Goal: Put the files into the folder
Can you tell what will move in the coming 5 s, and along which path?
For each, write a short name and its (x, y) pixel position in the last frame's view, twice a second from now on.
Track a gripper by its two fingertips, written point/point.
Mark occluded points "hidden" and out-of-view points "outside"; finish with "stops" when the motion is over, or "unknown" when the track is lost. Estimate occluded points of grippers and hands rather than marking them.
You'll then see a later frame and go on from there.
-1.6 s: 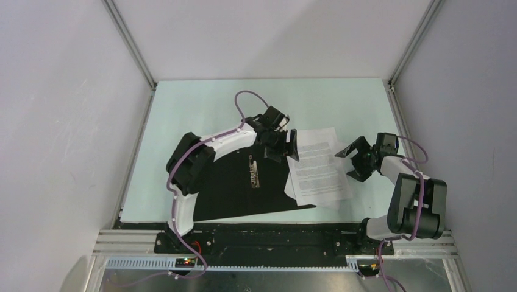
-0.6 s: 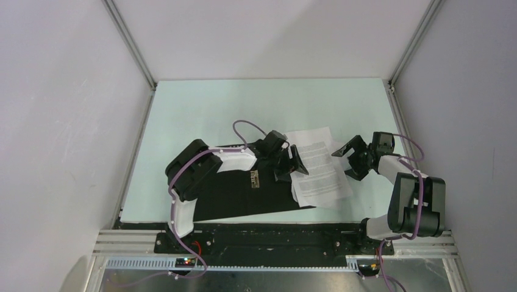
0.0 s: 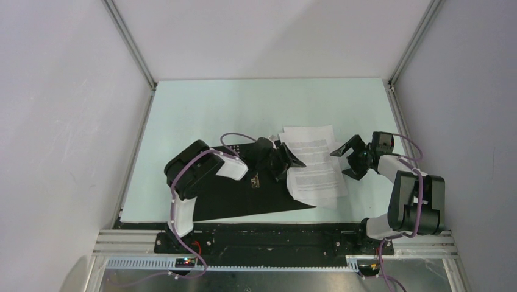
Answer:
stack of printed white papers: (313, 165) (312, 162) (298, 150) (288, 153) (287, 164) (288, 159) (292, 147) (291, 135) (286, 141) (283, 133) (283, 126)
robot's left gripper: (296, 175)/(305, 165) (301, 170)/(304, 166) (285, 149)/(285, 149) (280, 152)/(280, 152) (276, 167)/(276, 167) (275, 159)/(283, 153) (278, 149)/(286, 145) (280, 133)/(283, 132) (280, 132)/(280, 132) (271, 126)/(278, 128) (267, 123)/(278, 127)
robot's right gripper: (331, 155)/(343, 171) (330, 155)/(342, 171) (322, 156)/(333, 172) (303, 154)/(310, 170) (299, 152)/(302, 160) (302, 149)/(302, 149) (302, 135)/(302, 135) (303, 127)/(303, 127) (296, 133)/(296, 133) (295, 126)/(295, 126) (295, 121)/(295, 121)

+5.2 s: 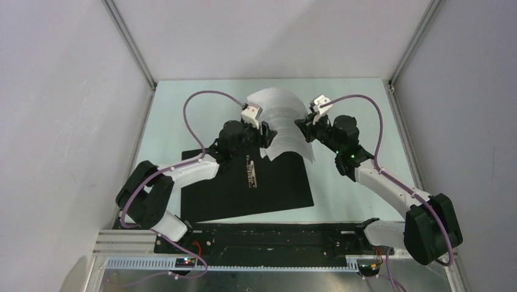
stack of printed white papers: (283, 124) (289, 133) (294, 134) (298, 135) (300, 138) (303, 126) (304, 116) (299, 129) (297, 127) (292, 131) (285, 156)
robot's left gripper: (265, 126)/(277, 131) (271, 122)/(281, 129) (274, 124)/(283, 131) (279, 128)/(285, 134) (283, 129)/(285, 131) (285, 122)/(285, 122) (283, 122)/(283, 122) (277, 121)/(277, 121) (275, 119)/(275, 119) (268, 129)/(271, 129) (239, 171)/(250, 167)
robot's right gripper: (295, 121)/(295, 121) (298, 131)/(305, 128) (308, 123)/(309, 123) (307, 129)/(309, 128) (311, 128)/(311, 128) (316, 118)/(320, 115) (320, 117)/(320, 113) (312, 126)/(311, 123) (308, 130)/(308, 128) (302, 126)/(302, 126) (289, 168)/(289, 168)

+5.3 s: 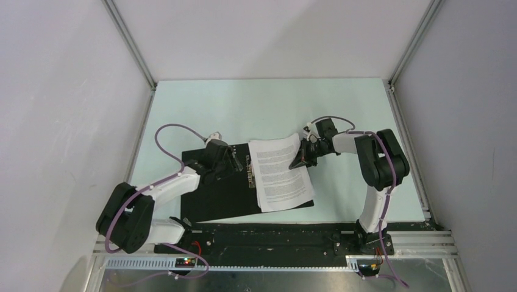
robot's left gripper: (231, 170)/(241, 166) (229, 173)/(238, 169) (230, 173)/(239, 169) (233, 172)/(240, 169) (241, 185)/(245, 183) (247, 189)/(249, 189) (249, 191)/(251, 190) (253, 195)/(254, 195) (238, 183)/(240, 183) stops
robot's right gripper: (291, 167)/(291, 167) (294, 164)/(294, 164) (286, 165)/(286, 165) (283, 163)/(289, 165) (292, 161)/(304, 164) (301, 169)/(314, 172) (295, 176)/(307, 179) (293, 178)/(305, 181) (292, 179)/(304, 182) (290, 183)/(303, 184) (291, 187)/(304, 188)

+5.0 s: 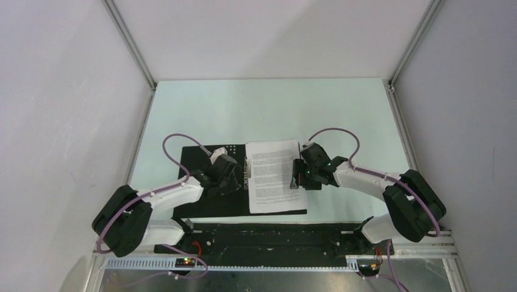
robot's left gripper: (237, 185)/(237, 185) (238, 185)/(238, 185) (238, 185)/(238, 185) (237, 185)/(237, 185) (231, 160)/(232, 159) (221, 166)/(223, 165) (221, 167)/(222, 166) (220, 168)/(222, 167) (221, 169)/(222, 168) (222, 168)/(223, 167) (223, 166)/(224, 165)
robot's right gripper: (291, 187)/(304, 188) (291, 188)/(304, 189) (291, 189)/(304, 189) (293, 184)/(307, 185) (256, 165)/(263, 164) (248, 170)/(254, 169) (249, 171)/(253, 171) (249, 173)/(251, 172) (249, 178)/(251, 178) stops

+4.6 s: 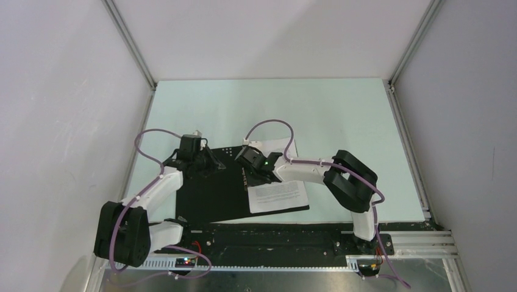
stack of printed white papers: (275, 175) (275, 175) (275, 175) (275, 175) (276, 175) (278, 176) (281, 175) (284, 173) (293, 167) (301, 171) (302, 172)
black folder with metal clip: (241, 181) (241, 181) (241, 181) (241, 181) (241, 181) (243, 181) (247, 180) (251, 177) (259, 170) (267, 178) (267, 178)
robot's left gripper: (222, 167)/(223, 167) (223, 166)/(225, 165) (221, 165)/(224, 163) (220, 164)/(222, 162) (222, 169)/(224, 168) (239, 165)/(241, 164) (249, 166)/(252, 165) (253, 165)/(255, 164) (257, 156)/(260, 154) (264, 165)/(267, 164) (270, 165)/(272, 164)
robot's right gripper: (249, 183)/(254, 182) (249, 180)/(254, 179) (233, 166)/(240, 164) (241, 173)/(247, 171) (246, 179)/(248, 178) (251, 180)/(252, 179) (254, 179)/(256, 178) (257, 175)/(259, 174) (266, 168)/(267, 167) (275, 176)/(276, 175) (274, 175)/(275, 175)

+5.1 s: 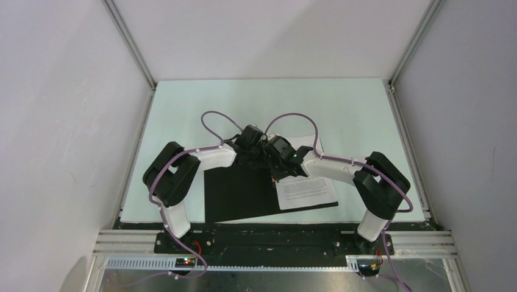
robot's right gripper: (274, 176)/(275, 175) (268, 176)/(276, 173) (267, 176)/(277, 173) (272, 172)/(283, 169) (268, 157)/(276, 156) (270, 165)/(273, 165) (272, 171)/(275, 171) stops

